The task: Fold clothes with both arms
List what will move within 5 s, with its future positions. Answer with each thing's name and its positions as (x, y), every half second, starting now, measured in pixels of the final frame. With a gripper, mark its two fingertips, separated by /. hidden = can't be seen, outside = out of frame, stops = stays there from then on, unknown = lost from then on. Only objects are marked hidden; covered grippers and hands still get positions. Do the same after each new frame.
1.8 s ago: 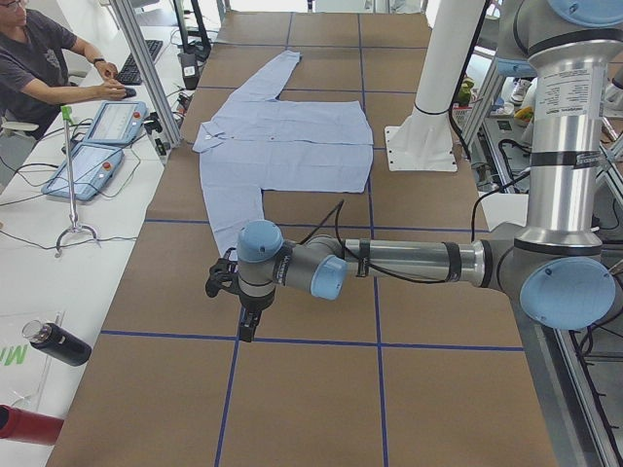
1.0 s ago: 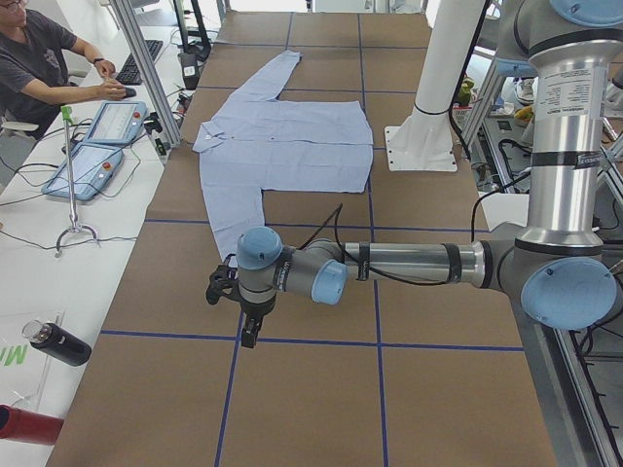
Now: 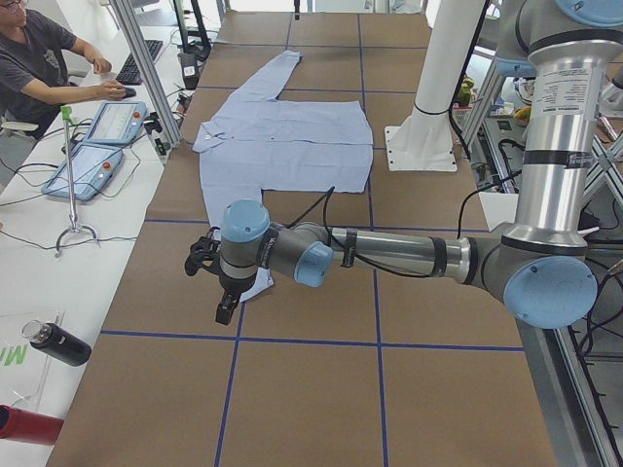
robot's right gripper: (298, 22)/(298, 14) (289, 43)/(288, 36) (291, 53)/(291, 47) (296, 57)/(298, 50) (298, 57)/(300, 50) (298, 57)/(299, 53) (298, 57)/(298, 54) (297, 56)/(297, 56) (291, 52)/(291, 52) (280, 40)/(280, 40) (259, 40)/(259, 40)

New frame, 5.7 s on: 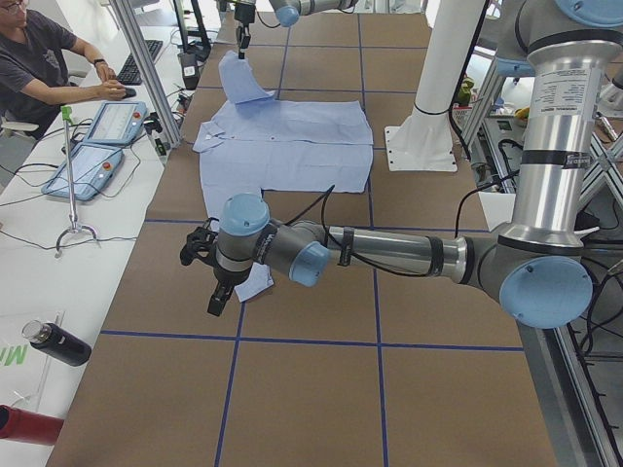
robot's right gripper: (242, 59)/(242, 59) (232, 72)/(232, 72) (235, 86)/(234, 86) (239, 113)/(239, 113) (245, 135)/(244, 135) (248, 146)/(246, 141) (251, 152)/(244, 137) (248, 152)/(248, 138) stops

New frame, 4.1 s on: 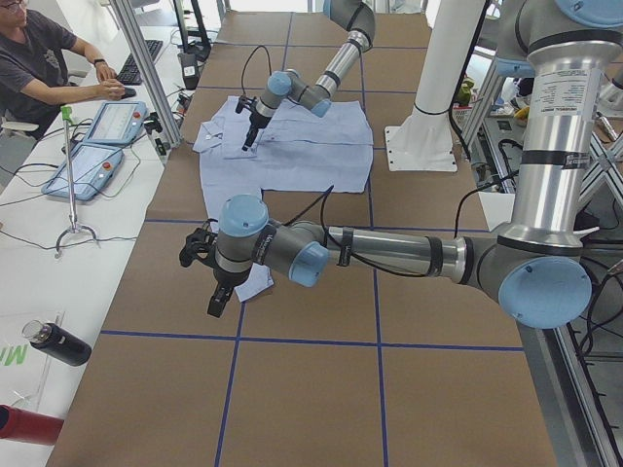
robot's left gripper: (217, 311)/(233, 281) (217, 311)/(233, 281) (217, 311)/(233, 281) (217, 312)/(233, 281) (216, 312)/(232, 282) (216, 312)/(232, 282) (215, 313)/(231, 282) (214, 314)/(230, 282) (210, 314)/(226, 282) (210, 306)/(221, 273) (227, 289)/(229, 259)
robot's right gripper: (245, 150)/(249, 138) (244, 152)/(248, 139) (244, 154)/(248, 141) (243, 156)/(247, 143) (244, 157)/(248, 145) (245, 157)/(249, 145) (242, 159)/(246, 147) (239, 161)/(242, 150) (242, 166)/(244, 156) (245, 162)/(247, 151) (255, 144)/(259, 131)

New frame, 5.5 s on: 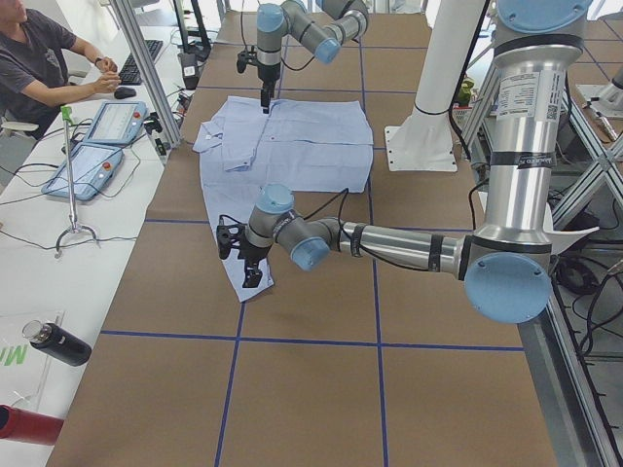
robot's left gripper: (245, 285)/(241, 259) (253, 292)/(249, 269) (258, 293)/(254, 272) (262, 296)/(259, 276) (263, 299)/(260, 281) (263, 297)/(260, 282) (262, 295)/(260, 282) (263, 294)/(261, 282) (261, 287)/(261, 286) (258, 261)/(258, 260) (248, 222)/(248, 221)
robot's right gripper: (266, 116)/(271, 102) (270, 88)/(273, 73) (275, 79)/(277, 65) (275, 79)/(277, 65) (275, 79)/(277, 65) (275, 79)/(277, 66) (276, 80)/(277, 66) (275, 80)/(277, 66) (275, 80)/(276, 66) (275, 79)/(276, 65) (281, 76)/(283, 63)

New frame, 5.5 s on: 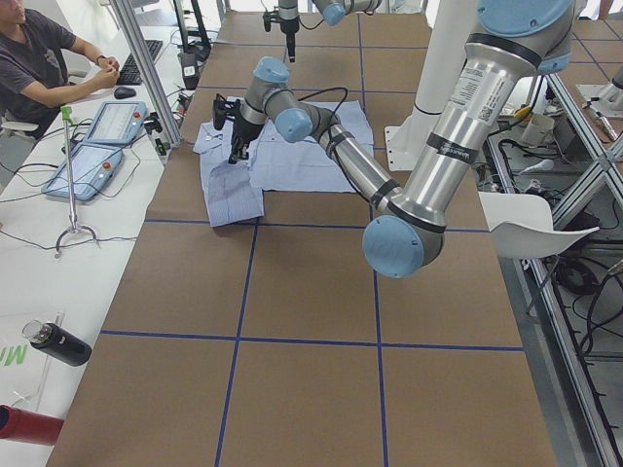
robot's left gripper: (233, 168)/(233, 168) (234, 130)/(234, 129) (238, 105)/(238, 105) (241, 93)/(241, 93) (249, 89)/(249, 88) (263, 101)/(263, 100) (272, 116)/(271, 116) (281, 115)/(281, 115) (292, 110)/(292, 108) (301, 111)/(301, 94) (300, 119)/(299, 99)
robot's right gripper: (292, 64)/(292, 51) (302, 56)/(300, 43) (305, 55)/(304, 43) stops

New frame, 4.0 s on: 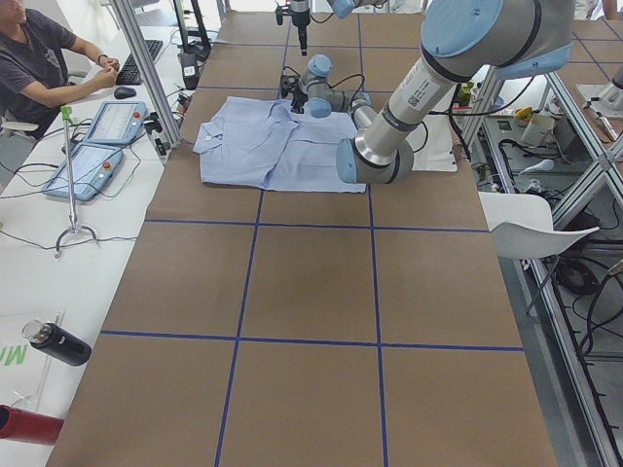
robot's left gripper: (292, 110)/(292, 108) (301, 111)/(301, 94) (300, 118)/(299, 99) (292, 125)/(292, 105) (286, 133)/(287, 112) stops
robot's right gripper: (305, 56)/(304, 44) (305, 56)/(304, 44) (306, 57)/(305, 45) (322, 74)/(320, 65) (343, 97)/(341, 87) (354, 105)/(353, 94) (355, 107)/(354, 96) (357, 108)/(356, 100) stops

